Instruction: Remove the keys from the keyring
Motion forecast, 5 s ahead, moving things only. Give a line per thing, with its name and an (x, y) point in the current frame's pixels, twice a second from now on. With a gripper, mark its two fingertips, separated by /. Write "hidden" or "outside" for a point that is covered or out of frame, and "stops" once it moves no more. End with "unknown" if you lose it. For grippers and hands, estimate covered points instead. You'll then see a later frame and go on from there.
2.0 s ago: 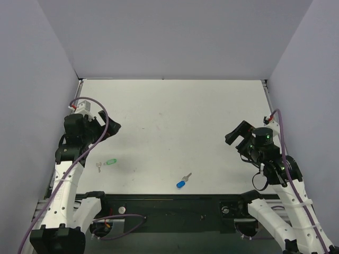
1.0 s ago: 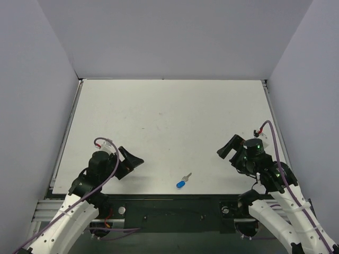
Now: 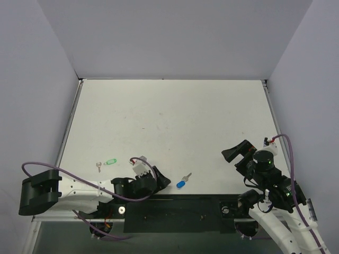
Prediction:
silver key with blue tag: (183, 182) (183, 182) (183, 181) (184, 181) (180, 176) (171, 163) (162, 150) (149, 146) (146, 139) (142, 134) (141, 133)
robot's left gripper: (159, 185)/(169, 180) (173, 185)/(181, 180) (176, 185)/(182, 181) (179, 184)/(180, 184) (179, 175)/(179, 175) (174, 160)/(174, 160) (156, 149)/(156, 149) (145, 146)/(145, 146) (141, 134)/(141, 134) (137, 131)/(137, 131) (133, 132)/(133, 132)
robot's right gripper: (223, 152)/(237, 164) (223, 151)/(238, 162) (223, 150)/(238, 162) (222, 150)/(237, 162) (213, 150)/(227, 160) (194, 134)/(198, 140) (168, 130)/(164, 131) (152, 136)/(139, 133) (150, 138)/(137, 135) (151, 138)/(138, 135) (142, 135)/(130, 135)

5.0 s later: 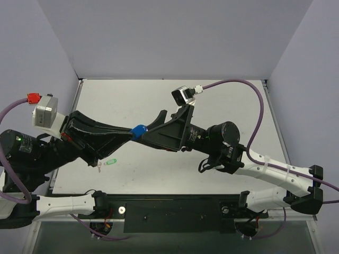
silver key with blue tag: (141, 133) (147, 134) (148, 133) (140, 129) (139, 129) (138, 129) (138, 130) (138, 131) (139, 132) (140, 132) (148, 140)
robot's left gripper: (133, 132)/(133, 132) (141, 133)/(141, 133) (142, 131)/(142, 131) (131, 128)/(131, 128) (130, 128)/(130, 128) (127, 128)/(127, 128) (126, 129)/(126, 129) (126, 130)/(126, 130) (128, 131)/(128, 131) (128, 131)/(128, 131) (121, 126)/(125, 142)
robot's right gripper: (141, 135)/(130, 135) (145, 133)/(131, 133) (148, 131)/(132, 132) (149, 130)/(135, 131) (142, 132)/(136, 133) (139, 132)/(135, 132) (141, 130)/(139, 130) (142, 129)/(139, 129) (142, 128)/(140, 128) (142, 127)/(142, 127) (144, 132)/(144, 133)

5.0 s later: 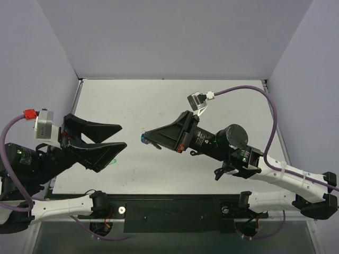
silver key with blue tag: (148, 140) (152, 156) (157, 172) (158, 180) (160, 178) (161, 176) (160, 176) (160, 177) (159, 177) (158, 174) (157, 174)
robot's left gripper: (120, 126)/(125, 142) (126, 150)/(127, 160) (143, 168)/(143, 174) (150, 168)/(150, 172) (154, 169)/(154, 171) (155, 166)/(155, 169) (154, 166)/(154, 169) (154, 166)/(154, 169) (153, 166)/(152, 169) (151, 166)/(150, 169) (146, 162)/(144, 167)
robot's right gripper: (145, 133)/(144, 133) (151, 164)/(152, 163) (156, 174)/(156, 173) (156, 176)/(156, 175) (157, 173)/(158, 171) (159, 170)/(159, 169) (157, 171)/(158, 169) (157, 171)/(157, 169) (156, 169)/(157, 168) stops

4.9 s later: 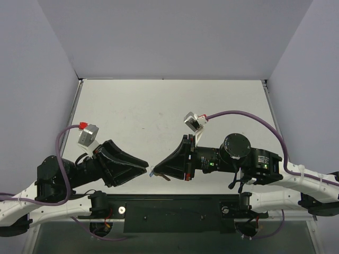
silver key with blue tag: (157, 174) (156, 175) (155, 176) (155, 179) (155, 184) (155, 183) (158, 168) (156, 164) (154, 162) (157, 165) (165, 164)
robot's left gripper: (148, 163)/(146, 168) (150, 162)/(149, 166) (152, 165)/(152, 165) (150, 176)/(150, 176) (152, 185)/(152, 185) (140, 155)/(142, 167) (157, 159)/(159, 168) (147, 150)/(148, 159) (149, 148)/(151, 155) (153, 151)/(154, 154) (160, 155)/(160, 155)
robot's right gripper: (154, 169)/(155, 167) (154, 168)/(154, 167) (153, 168)/(153, 167) (150, 177)/(151, 175) (151, 186)/(151, 185) (153, 179)/(154, 178) (155, 165)/(155, 164) (154, 159)/(154, 158) (151, 155)/(151, 154) (155, 157)/(155, 156) (160, 158)/(160, 157)

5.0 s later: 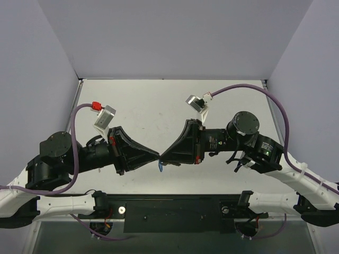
silver key with blue tag: (165, 164) (165, 172) (165, 180) (162, 163) (163, 154) (161, 152) (160, 151) (163, 159) (166, 165) (165, 163) (164, 161)
robot's left gripper: (160, 155)/(160, 155) (159, 165)/(159, 165) (161, 172)/(161, 172) (158, 159)/(158, 159) (159, 147)/(159, 147) (161, 140)/(161, 140) (159, 139)/(159, 139) (161, 150)/(161, 150) (157, 162)/(157, 162) (149, 153)/(153, 162) (160, 148)/(161, 153)
robot's right gripper: (160, 158)/(160, 157) (161, 166)/(161, 166) (162, 173)/(162, 172) (161, 166)/(162, 162) (162, 154)/(163, 149) (160, 146)/(160, 144) (159, 143)/(159, 143) (162, 155)/(162, 154) (165, 162)/(165, 161) (164, 161)/(164, 160) (163, 157)/(163, 156)

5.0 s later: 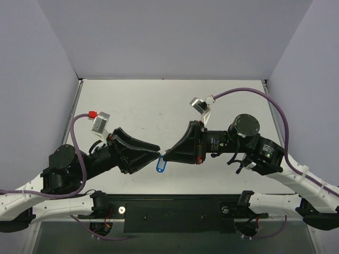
silver key with blue tag: (164, 161) (165, 161) (165, 163) (165, 172) (165, 180) (165, 187) (163, 188) (160, 178) (160, 175) (160, 173) (160, 172)
robot's left gripper: (159, 147)/(161, 153) (164, 147)/(165, 150) (164, 154)/(164, 154) (164, 164)/(164, 164) (162, 173)/(162, 173) (162, 177)/(162, 177) (149, 155)/(153, 164) (152, 154)/(153, 159) (152, 151)/(152, 156) (162, 154)/(163, 160) (158, 153)/(158, 160)
robot's right gripper: (163, 157)/(163, 156) (164, 157)/(164, 156) (164, 159)/(164, 158) (164, 170)/(164, 169) (162, 181)/(163, 179) (162, 185)/(162, 184) (161, 186)/(161, 184) (158, 175)/(159, 173) (159, 170)/(159, 169) stops

